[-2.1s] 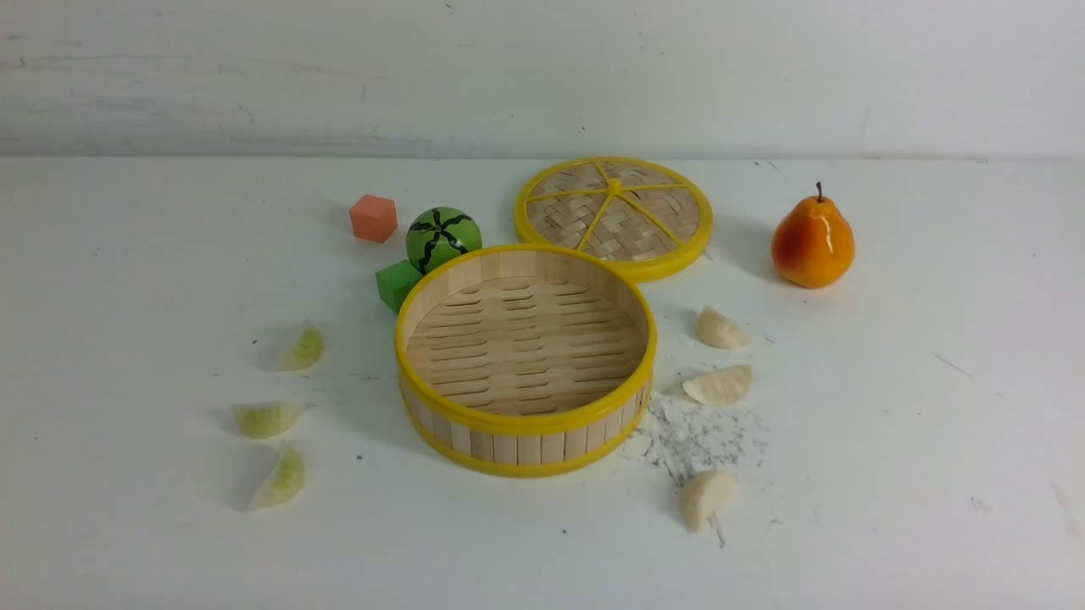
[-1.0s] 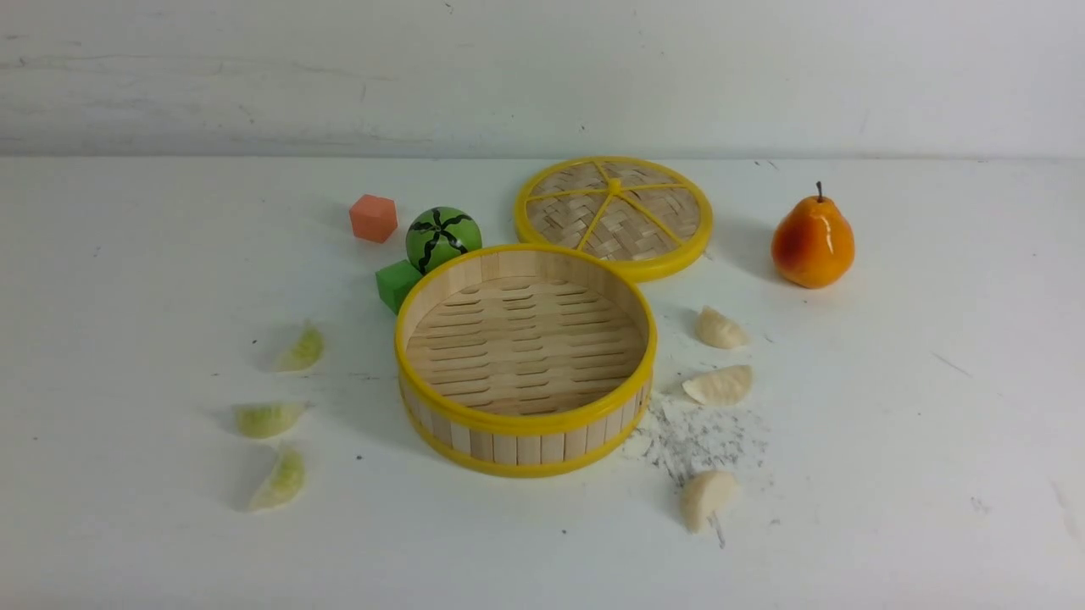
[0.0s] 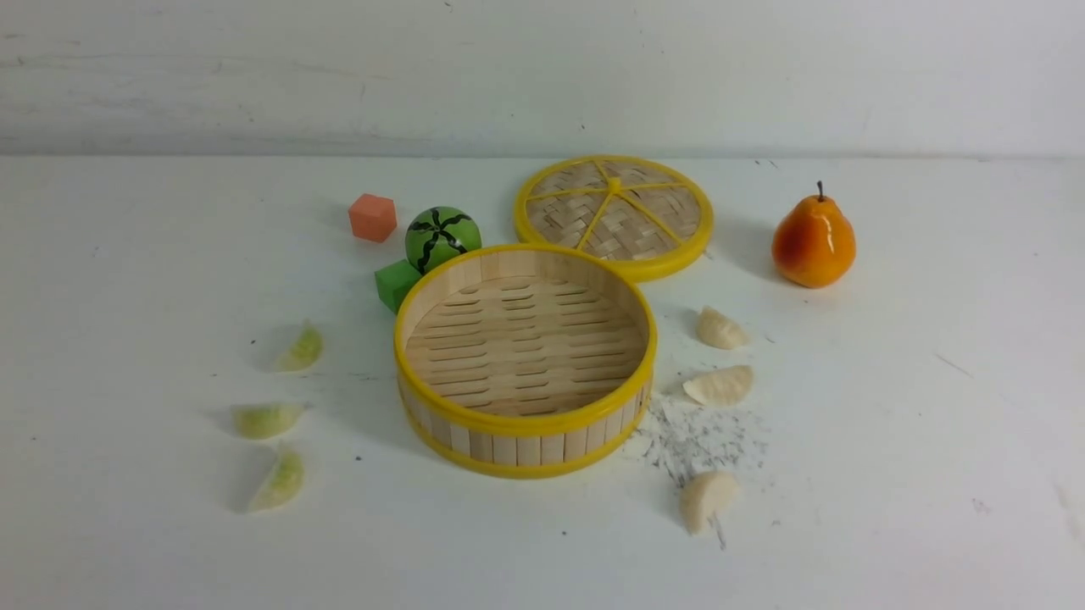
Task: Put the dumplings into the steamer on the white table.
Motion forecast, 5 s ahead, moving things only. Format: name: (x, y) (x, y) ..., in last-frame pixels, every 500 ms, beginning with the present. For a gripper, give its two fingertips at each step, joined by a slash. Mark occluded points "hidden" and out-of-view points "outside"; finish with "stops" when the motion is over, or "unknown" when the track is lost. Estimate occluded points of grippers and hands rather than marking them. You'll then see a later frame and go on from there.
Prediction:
green dumpling: (302, 349) (302, 349) (302, 349) (299, 351) (316, 315) (355, 271) (420, 304) (471, 330) stops
robot's left gripper: outside outside (264, 312)/(264, 312) (281, 334)/(321, 339) (298, 341)/(320, 345) (395, 229)/(417, 222) (471, 299)/(494, 291) (449, 314)/(487, 304) (273, 349)/(317, 364) (234, 391)/(274, 402) (253, 408)/(283, 414)
robot's right gripper: outside outside (1069, 483)/(1070, 483) (889, 546)/(890, 545) (883, 539)/(885, 538) (881, 534)/(884, 533) (873, 536)/(876, 534) stops

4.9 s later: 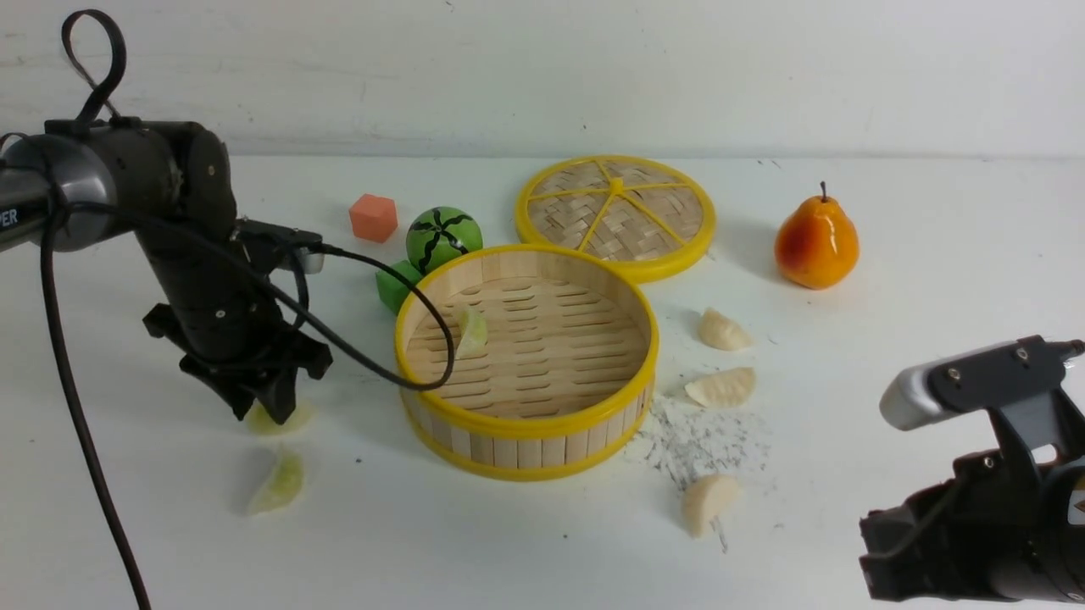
green dumpling: (275, 415) (277, 421) (337, 398) (436, 356) (534, 313) stops
green dumpling: (280, 481) (280, 481) (280, 481) (280, 481) (280, 481) (280, 481) (280, 481) (285, 485) (412, 324) (583, 290) (580, 310)
robot's left gripper: (254, 405)/(285, 414) (249, 415)/(283, 415) (267, 432)/(293, 433) (489, 246)/(514, 237) (527, 311)/(550, 304) (488, 283)/(538, 275) (287, 430)/(344, 441) (281, 475)/(325, 476) (467, 272)/(493, 265) (579, 295)/(602, 287) (568, 285)/(615, 269)
robot's right gripper: (865, 538)/(871, 536) (864, 537)/(871, 535) (864, 537)/(872, 534) (861, 541)/(870, 537) (857, 549)/(869, 544) (856, 549)/(869, 545) (858, 550)/(871, 545) (850, 568)/(864, 563) (850, 563)/(864, 557) (845, 574)/(861, 567) (847, 555)/(864, 547)

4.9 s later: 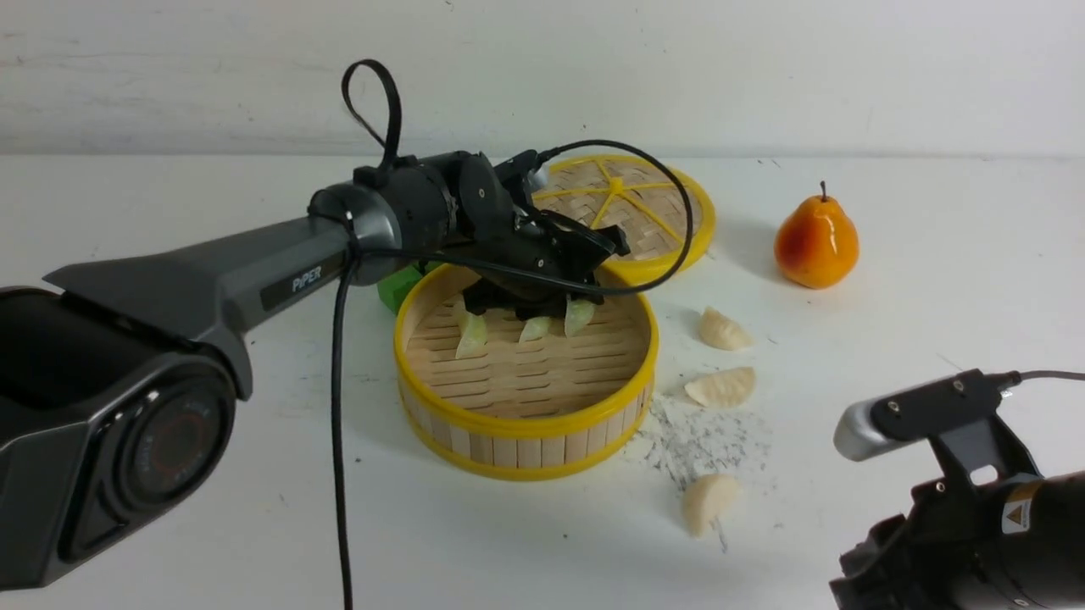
white dumpling: (722, 329) (722, 329) (722, 329) (726, 331) (721, 302) (505, 374) stops
white dumpling: (721, 385) (721, 385) (721, 385) (721, 385) (721, 385) (721, 385) (721, 385) (721, 386) (722, 388) (732, 383) (549, 378)
robot's left gripper: (568, 302)/(610, 286) (537, 195)/(586, 191) (259, 1)/(259, 1) outside outside outside stops
robot's right gripper: (844, 569)/(861, 562) (839, 502)/(874, 483) (725, 276)/(771, 256) (704, 318)/(741, 303) (687, 294)/(705, 290) (478, 369)/(497, 362) (499, 340)/(549, 313) (713, 311)/(740, 278) (706, 394)/(716, 374) (715, 387)/(725, 373) (568, 297)/(570, 296)

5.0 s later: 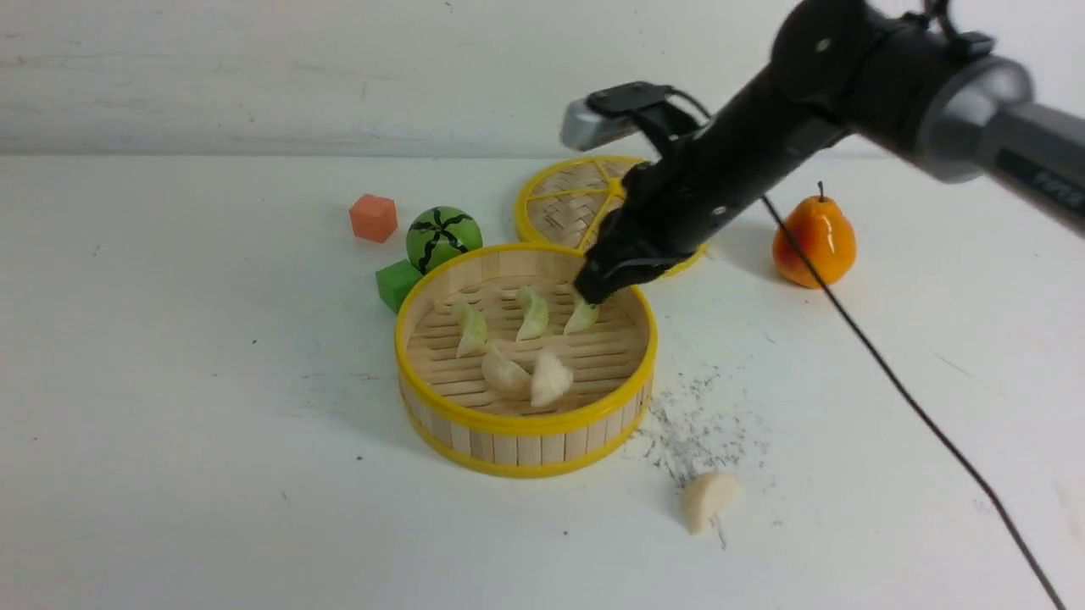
white dumpling: (707, 498) (707, 498) (707, 498) (708, 501) (701, 487) (707, 396) (611, 350) (586, 348) stops
robot's right gripper: (568, 297)/(570, 296) (548, 333)/(549, 332) (692, 403)/(719, 380) (675, 501)/(740, 482) (705, 505)/(720, 499) (727, 431)/(743, 423) (598, 372)/(612, 365) (589, 371)/(602, 363) (586, 375)/(615, 356) (541, 325)/(570, 303) (535, 371)/(560, 352)

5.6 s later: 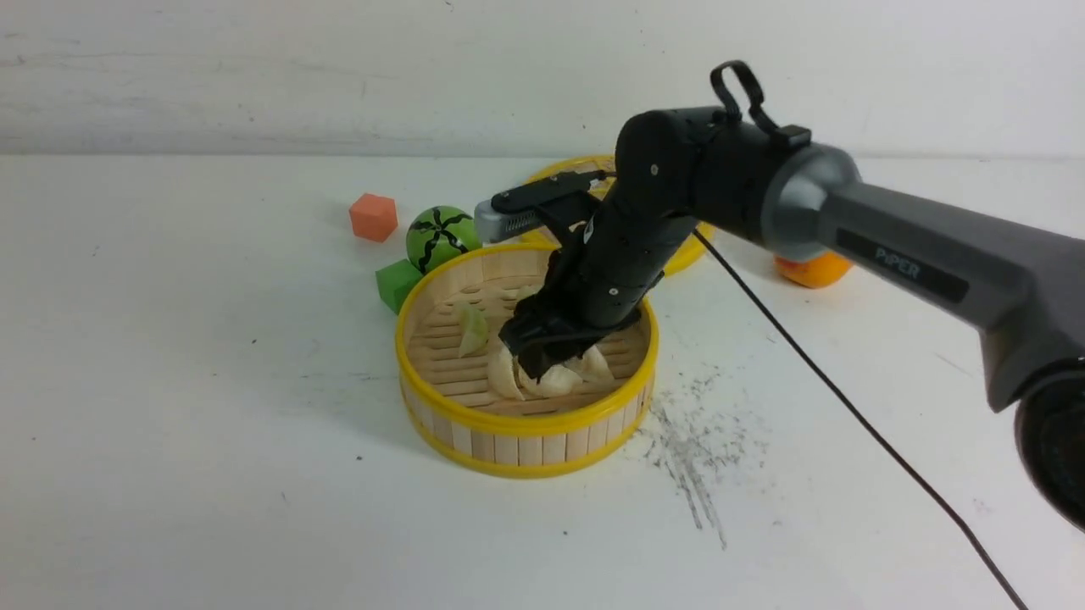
robot's right gripper: (529, 370)/(568, 350) (637, 167)/(652, 157) (961, 178)/(962, 177) (896, 387)/(898, 385) (895, 401)/(898, 398) (910, 424)/(914, 421) (1045, 567)/(1051, 563) outside outside stops

